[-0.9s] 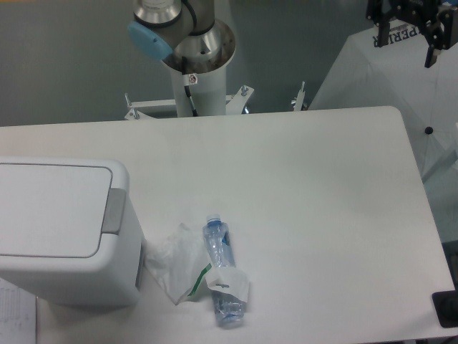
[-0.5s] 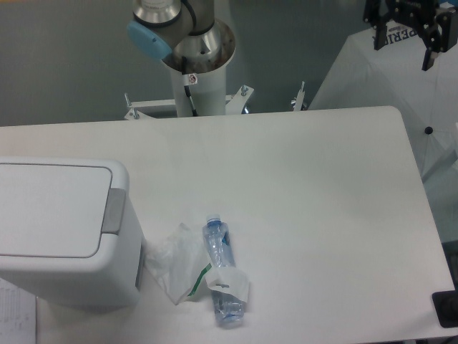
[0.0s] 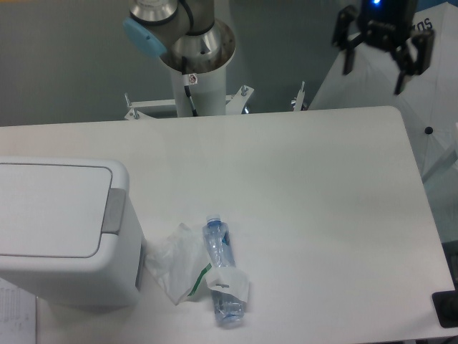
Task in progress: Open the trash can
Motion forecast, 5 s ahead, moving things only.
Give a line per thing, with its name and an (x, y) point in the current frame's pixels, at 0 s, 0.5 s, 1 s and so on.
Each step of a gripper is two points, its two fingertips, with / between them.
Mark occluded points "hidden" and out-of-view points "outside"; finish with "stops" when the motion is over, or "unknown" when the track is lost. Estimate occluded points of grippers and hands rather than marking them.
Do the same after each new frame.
gripper: (400, 90)/(351, 73) (342, 124)/(285, 112) (265, 178)/(210, 172) (221, 200)/(167, 194) (197, 208)/(143, 202) (186, 212)/(133, 205) (182, 218)/(129, 210) (178, 219)/(125, 211) (174, 220)/(121, 212) (175, 222)/(122, 214) (179, 220)/(122, 209)

